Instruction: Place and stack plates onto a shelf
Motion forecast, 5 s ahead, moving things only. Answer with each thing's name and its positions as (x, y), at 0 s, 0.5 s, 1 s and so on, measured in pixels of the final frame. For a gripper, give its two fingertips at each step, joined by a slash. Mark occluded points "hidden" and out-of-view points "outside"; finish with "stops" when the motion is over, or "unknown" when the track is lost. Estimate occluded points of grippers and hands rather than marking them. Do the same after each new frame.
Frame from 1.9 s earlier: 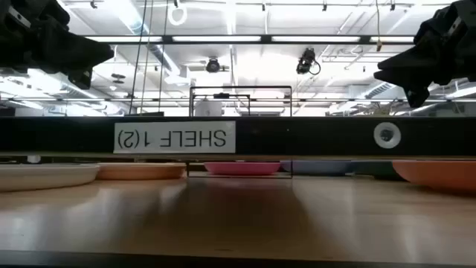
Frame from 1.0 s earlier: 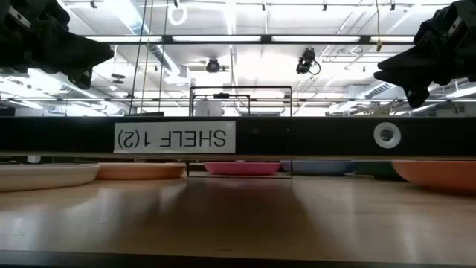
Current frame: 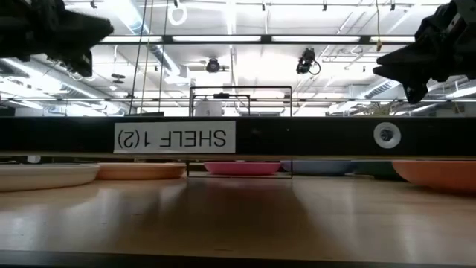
dark green plate: (398, 169) (398, 169) (398, 169) (398, 169) (398, 169) (383, 141) (365, 107) (314, 110) (256, 123) hidden hidden
robot's left gripper: (116, 23)/(113, 18) (117, 10)/(115, 5) (122, 21)/(120, 17) (129, 37)/(128, 28) (130, 31)/(128, 22) (130, 30)/(128, 21) (130, 31)/(124, 21) (136, 58)/(134, 49) (141, 71)/(140, 64) (137, 75)/(135, 66) (131, 89)/(127, 79)
robot's right gripper: (375, 61)/(372, 69) (370, 92)/(370, 96) (366, 129)/(367, 130) (366, 147)/(369, 144) (381, 176)/(383, 172) (388, 158)/(388, 158) (380, 93)/(380, 93) (335, 88)/(335, 88) (282, 123)/(282, 122) (261, 122)/(258, 120) (273, 95)/(264, 92)

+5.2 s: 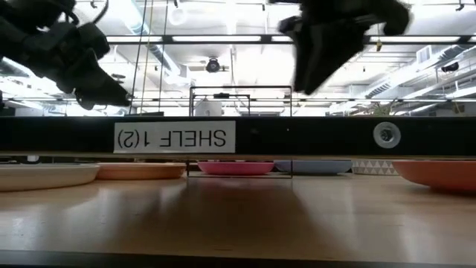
terracotta plate: (133, 171) (133, 171) (133, 171) (133, 171) (133, 171) (132, 171) (144, 123) (160, 63) (176, 22) (187, 58) (199, 77)
beige plate: (31, 177) (31, 177) (30, 177) (26, 177) (24, 177) (24, 177) (22, 177) (20, 177) stops
robot's left gripper: (132, 103)/(130, 95) (130, 129)/(128, 125) (129, 158)/(127, 158) (128, 167)/(123, 171) (126, 158)/(117, 158) (118, 168)/(115, 170) (109, 137)/(108, 137) (87, 48)/(85, 47) outside (66, 67)/(60, 68) (83, 70)/(71, 71)
robot's right gripper: (312, 92)/(303, 90) (353, 100)/(346, 97) (363, 118)/(358, 115) (361, 117)/(356, 114) (360, 117)/(355, 114) (359, 116)/(354, 113) (357, 115)/(352, 112) (370, 132)/(366, 128) (375, 132)/(373, 129) (374, 125)/(371, 123) (372, 124)/(369, 122)

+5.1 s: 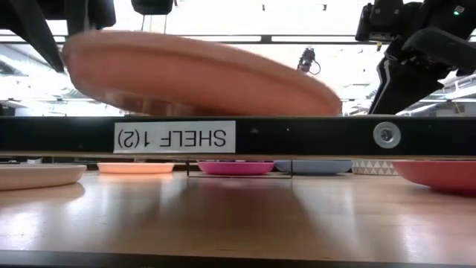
terracotta plate: (202, 80) (207, 93) stops
light peach plate: (135, 167) (135, 167) (135, 167) (135, 167) (135, 167) (135, 167) (135, 167) hidden hidden (192, 23) (201, 44)
robot's left gripper: (91, 64)/(71, 65) (142, 55)/(115, 51) (149, 92)/(130, 91) (143, 121)/(138, 122) (138, 143)/(138, 145) (129, 161)/(130, 165) (125, 165)/(125, 165) (158, 92)/(158, 92) (154, 4)/(152, 4) (91, 41)/(86, 42) (81, 73)/(75, 74)
robot's right gripper: (370, 124)/(369, 122) (381, 116)/(377, 115) (395, 112)/(390, 112) (397, 109)/(392, 110) (389, 108)/(384, 108) (386, 106)/(381, 107) (386, 106)/(381, 107) (391, 108)/(385, 109) (392, 109)/(386, 109) stops

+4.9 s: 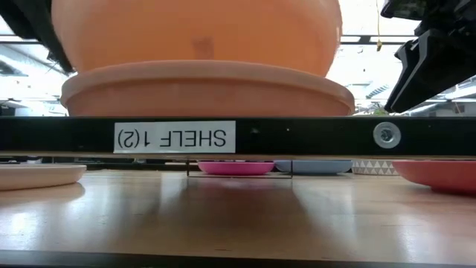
terracotta plate: (207, 93) (222, 92) stops
light peach plate: (196, 36) (219, 77) stops
beige plate: (18, 176) (18, 176) (18, 176) (18, 176) (18, 176) (27, 171) (73, 127) (140, 26) (177, 6) (199, 20) (216, 40)
robot's left gripper: (82, 68)/(76, 69) (110, 66)/(68, 71) (95, 101)/(69, 97) (64, 154)/(56, 153) (57, 170)/(52, 172) (51, 173)/(49, 174) (65, 85)/(64, 85) (76, 10)/(72, 10) (93, 31)/(87, 32) (72, 34)/(65, 35) (115, 41)/(84, 45)
robot's right gripper: (394, 111)/(388, 111) (394, 111)/(388, 112) (396, 112)/(390, 112) (396, 112)/(390, 113) (394, 111)/(388, 112) (393, 111)/(388, 111) (378, 114)/(374, 115) (355, 65)/(354, 71) (360, 74)/(359, 79) stops

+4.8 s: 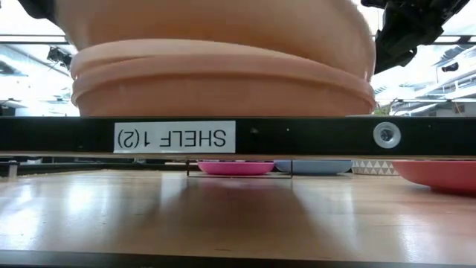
terracotta plate: (224, 91) (224, 91) (224, 91) (214, 91) stops
beige plate: (214, 37) (219, 44) (223, 50) (214, 43) stops
robot's left gripper: (109, 43)/(91, 46) (133, 64)/(103, 67) (128, 67)/(106, 67) (153, 53)/(135, 53) (97, 71)/(84, 65) (92, 75)/(80, 70) (83, 75)/(71, 69) (79, 71)/(67, 65) (109, 27)/(99, 18) (112, 30)/(102, 22) (113, 30)/(102, 22)
robot's right gripper: (360, 72)/(358, 78) (359, 69)/(357, 76) (358, 68)/(356, 74) (362, 62)/(359, 69) (387, 113)/(384, 117) (440, 158)/(431, 155) (469, 153)/(460, 152) outside outside outside outside

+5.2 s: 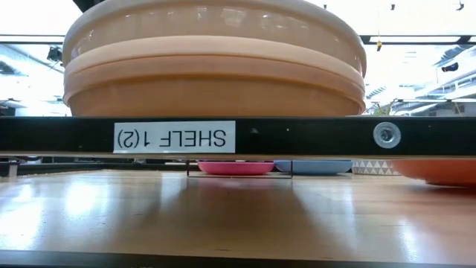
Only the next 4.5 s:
red-orange plate: (458, 167) (450, 106) (408, 57) (301, 47) hidden hidden hidden hidden hidden hidden
robot's left gripper: (113, 30)/(103, 22) (134, 18)/(122, 12) (153, 4)/outside (152, 10)/(130, 1) (123, 17)/(102, 6) (140, 42)/(130, 35) (153, 77)/(148, 75) (169, 91)/(164, 92) (182, 130)/(175, 134) (190, 129)/(181, 135)
robot's right gripper: outside outside outside (360, 42)/(360, 42) (279, 79)/(279, 79) (272, 99)/(270, 98) (297, 78)/(294, 78) (385, 24)/(380, 26) (399, 21)/(394, 23) (378, 85)/(375, 86)

